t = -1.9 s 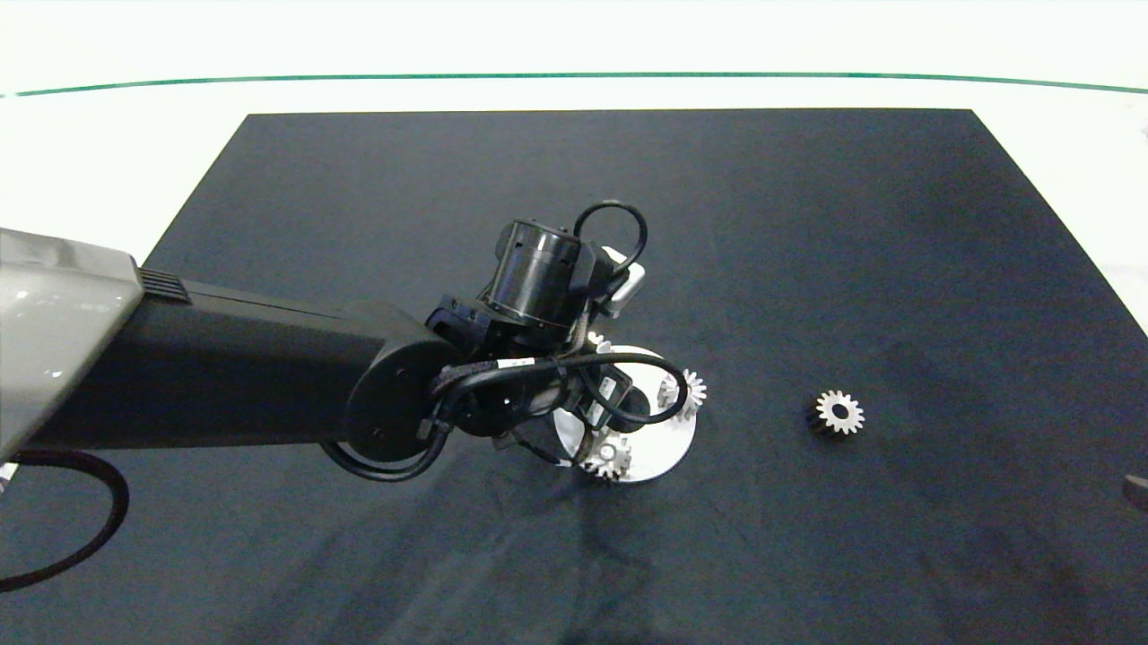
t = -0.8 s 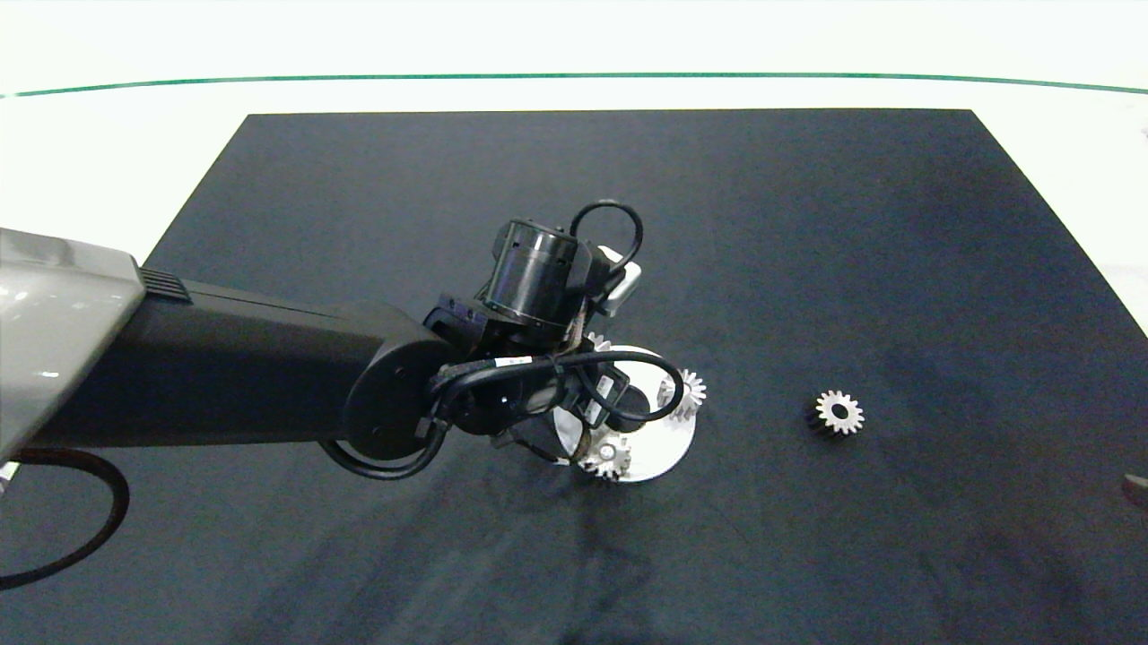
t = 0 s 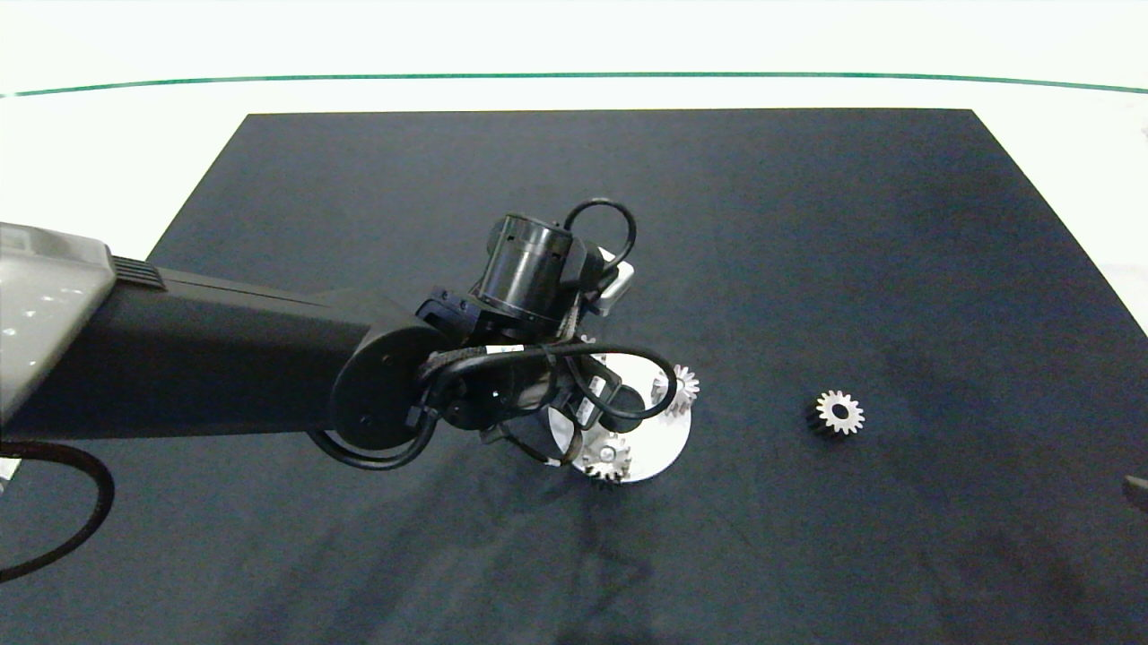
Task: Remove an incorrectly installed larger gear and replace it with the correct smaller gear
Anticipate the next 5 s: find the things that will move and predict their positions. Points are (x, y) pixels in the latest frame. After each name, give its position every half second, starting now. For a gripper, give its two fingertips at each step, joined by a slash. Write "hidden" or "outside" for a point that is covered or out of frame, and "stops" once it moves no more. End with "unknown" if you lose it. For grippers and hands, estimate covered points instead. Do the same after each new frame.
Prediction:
larger silver gear: (583, 353) (571, 341) (524, 327) (441, 326) (387, 351) (391, 368) (394, 385) (396, 401) stops
robot's left gripper: (569, 354)/(591, 370) (562, 342)/(585, 357) (512, 309)/(537, 324) (407, 334)/(432, 347) (381, 353)/(406, 364) (384, 378)/(408, 390) (390, 397)/(414, 409) (361, 378)/(442, 419) (322, 365)/(413, 408) (175, 359)/(294, 400) (23, 403)/(170, 447)
robot's right gripper: (1143, 476)/outside outside outside (1145, 472)/outside (1118, 491)/outside (1110, 494)/outside (1113, 497)/outside (1113, 498)/outside (1097, 500)/outside (1022, 431)/(1138, 397) (883, 436)/(967, 386)

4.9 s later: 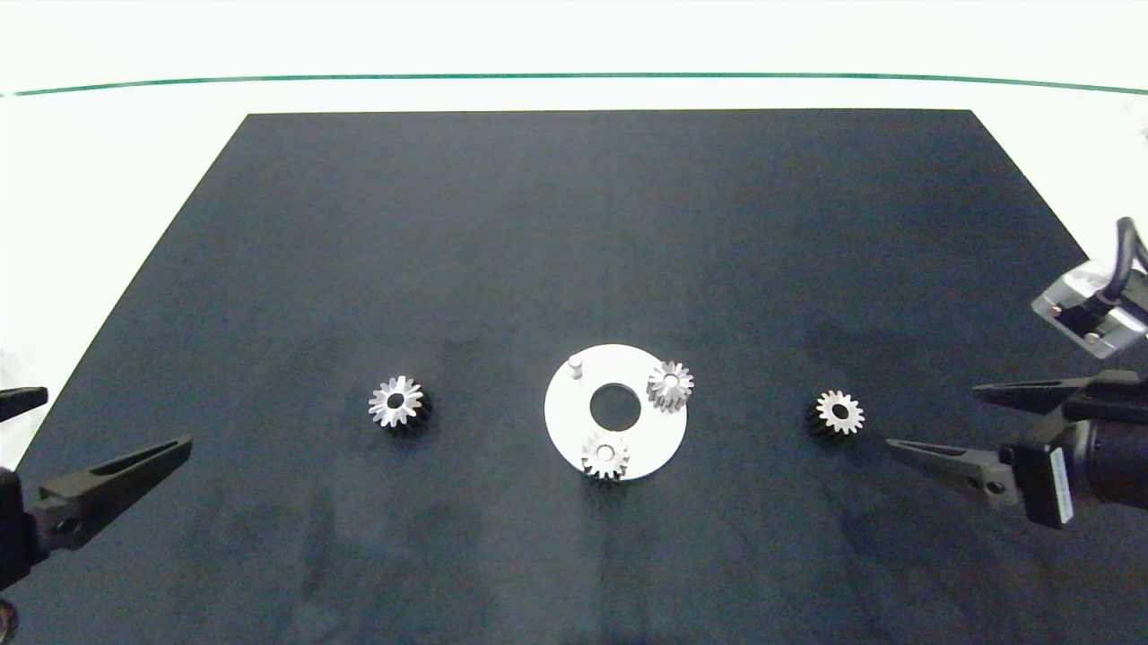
smaller silver gear: (838, 414) (838, 414) (838, 414) (838, 414) (838, 414) (838, 414) (838, 414) (838, 414) (838, 416) (806, 388) (774, 361)
robot's left gripper: (36, 400)/(181, 443) outside/(128, 457) outside/(123, 476) outside/(128, 483) outside/(131, 489) outside/(134, 509) outside/(134, 514) outside/(137, 530) outside/(135, 541) outside/(128, 543) outside/(77, 543)
robot's right gripper: (897, 436)/(984, 387) (837, 438)/(914, 387) (805, 428)/(878, 381) (796, 425)/(865, 383) (804, 421)/(864, 385) (810, 420)/(858, 392) (817, 413)/(852, 394) (819, 413)/(844, 400) (825, 416)/(840, 408) (834, 398)/(849, 389) (802, 362)/(818, 352)

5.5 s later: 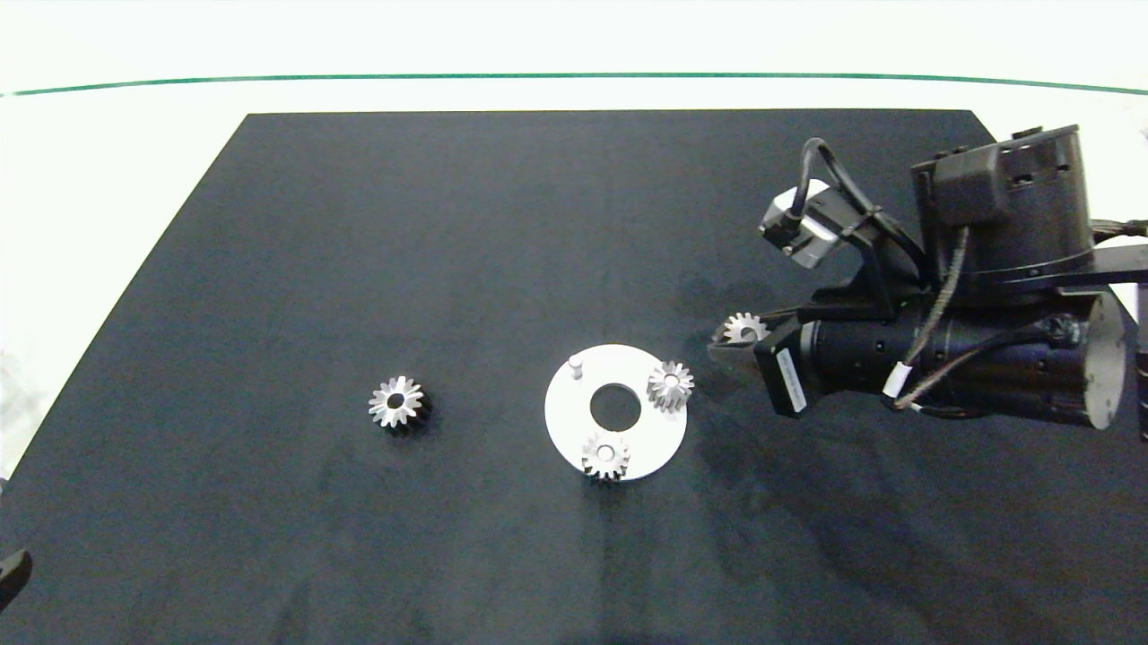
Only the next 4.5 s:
smaller silver gear: (744, 335) (654, 337) (618, 341) (588, 346) (579, 353) (580, 348) (581, 354) stops
robot's left gripper: outside/(14, 563) outside/(2, 567) outside/(16, 578) outside/(20, 582) outside/(32, 597) outside/(36, 618) outside/(38, 624) outside/(43, 627) outside/(20, 613) outside
robot's right gripper: (725, 334)/(741, 323) (640, 335)/(655, 325) (597, 342)/(612, 331) (578, 346)/(593, 335) (572, 352)/(586, 342) (573, 346)/(587, 336) (544, 374)/(618, 321) (574, 359)/(651, 310) (730, 309)/(830, 267) (1060, 292)/outside

